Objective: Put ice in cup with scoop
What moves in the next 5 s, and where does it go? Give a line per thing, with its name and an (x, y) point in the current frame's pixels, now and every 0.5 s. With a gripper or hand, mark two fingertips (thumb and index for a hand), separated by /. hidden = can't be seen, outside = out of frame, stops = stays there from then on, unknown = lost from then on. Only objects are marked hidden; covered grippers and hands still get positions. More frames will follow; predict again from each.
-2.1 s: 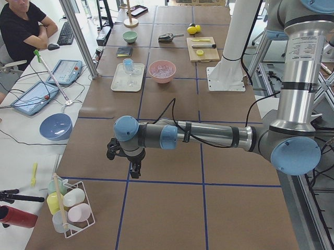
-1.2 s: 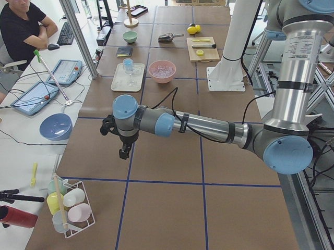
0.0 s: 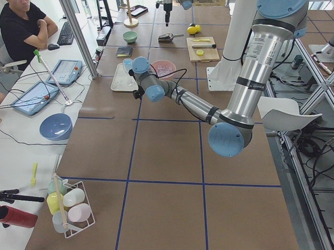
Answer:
metal scoop: (168, 37) (168, 37) (168, 37) (168, 37) (168, 37) (165, 35) (162, 30) (159, 25) (156, 25) (155, 29) (156, 32)
person's hand: (39, 22)/(40, 20) (35, 18)/(35, 14) (31, 13)/(30, 9) (28, 8)/(25, 4) (27, 8)/(24, 4) (27, 8)/(24, 4) (27, 8)/(24, 3) (27, 8)/(24, 3) (27, 8)/(26, 3) stops
robot's left gripper: (140, 99)/(153, 92) (142, 97)/(154, 90) (142, 97)/(155, 90) (143, 97)/(155, 90) (143, 97)/(155, 90) (143, 97)/(155, 90) (143, 95)/(155, 88) (143, 93)/(155, 86) (142, 91)/(155, 84) (145, 87)/(158, 82) (150, 85)/(162, 82)
robot's right gripper: (166, 24)/(167, 20) (175, 32)/(175, 27) (178, 37)/(178, 32) (179, 38)/(179, 34) (179, 38)/(179, 35) (179, 37)/(179, 36) (175, 30)/(175, 30) (170, 24)/(169, 23) (169, 25)/(168, 23) (165, 23)/(163, 22) (164, 23)/(162, 22)

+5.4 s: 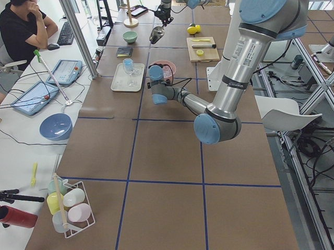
metal scoop: (157, 34) (157, 38) (157, 41) (159, 44) (161, 47) (162, 49) (163, 51) (164, 54) (166, 57) (165, 59) (165, 60)
robot's left gripper: (153, 88)/(166, 86) (156, 89)/(168, 88) (157, 86)/(169, 85) (157, 84)/(169, 82) stops
robot's right gripper: (165, 25)/(163, 24) (165, 26)/(163, 25) (165, 30)/(162, 29) (165, 32)/(163, 31) (167, 33)/(164, 32) (166, 34)/(163, 34) (169, 34)/(166, 33) (169, 36)/(166, 35) (170, 39)/(167, 38) (169, 42)/(167, 42) (168, 46)/(165, 45)

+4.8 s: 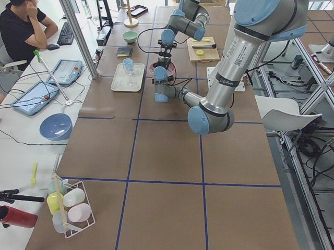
metal scoop: (165, 60) (165, 60) (165, 59) (166, 59) (166, 60) (166, 61) (165, 60) (163, 58) (162, 57) (157, 51) (152, 46)
robot's left gripper: (157, 82)/(169, 80) (157, 82)/(169, 80) (157, 82)/(169, 80) (157, 82)/(169, 80) (157, 82)/(168, 80) (157, 82)/(168, 80) (156, 82)/(168, 80) (156, 83)/(168, 81) (155, 83)/(167, 81) (153, 86)/(165, 84) (146, 92)/(158, 88)
robot's right gripper: (168, 45)/(166, 44) (168, 46)/(166, 45) (169, 47)/(167, 46) (168, 50)/(166, 49) (168, 53)/(166, 52) (169, 53)/(166, 52) (169, 53)/(166, 53) (167, 54)/(165, 53) (165, 52)/(163, 51) (162, 46)/(159, 45) (158, 40)/(156, 39)

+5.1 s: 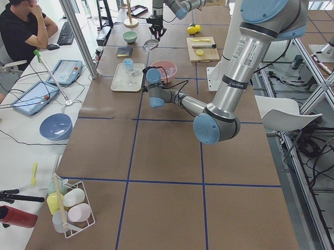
metal scoop: (151, 45) (144, 42) (141, 43) (138, 45) (137, 47) (138, 48) (139, 48) (139, 48) (139, 48) (138, 40) (138, 31)
robot's left gripper: (143, 93)/(156, 90) (132, 105)/(145, 99) (122, 116)/(135, 108) (125, 137)/(136, 125) (125, 144)/(136, 131) stops
robot's right gripper: (158, 39)/(155, 39) (155, 37)/(153, 36) (152, 39)/(150, 38) (150, 41)/(148, 40) (150, 41)/(148, 40) (152, 41)/(150, 40) (151, 41)/(150, 40) (152, 40)/(151, 39) (152, 40)/(151, 38) (151, 39)/(149, 38) (148, 30)/(147, 28)

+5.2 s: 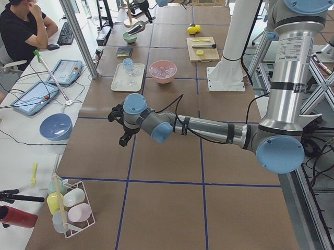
metal scoop: (137, 28) (150, 20) (157, 24) (163, 28) (167, 32) (167, 35) (168, 37) stops
robot's left gripper: (125, 144)/(135, 131) (126, 145)/(135, 132) (127, 148)/(136, 134) (128, 149)/(137, 135) (128, 150)/(137, 136) (128, 149)/(137, 136) (128, 149)/(137, 135) (128, 149)/(137, 135) (131, 153)/(139, 139) (131, 169)/(142, 155) (129, 178)/(139, 162)
robot's right gripper: (151, 23)/(150, 22) (162, 17)/(161, 16) (172, 17)/(172, 16) (176, 27)/(176, 25) (180, 33)/(180, 31) (180, 35)/(180, 34) (180, 36)/(179, 33) (177, 34)/(177, 28) (169, 22)/(169, 17) (167, 11)/(165, 7) (167, 8)/(165, 3)

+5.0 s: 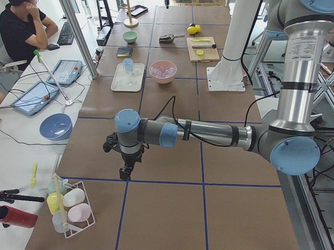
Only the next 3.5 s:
robot's left gripper: (129, 179)/(139, 163) (133, 175)/(140, 158) (134, 179)/(139, 161) (136, 183)/(139, 164) stops
robot's right gripper: (167, 8)/(166, 3) (166, 4)/(165, 0) (167, 3)/outside (167, 2)/outside outside stops

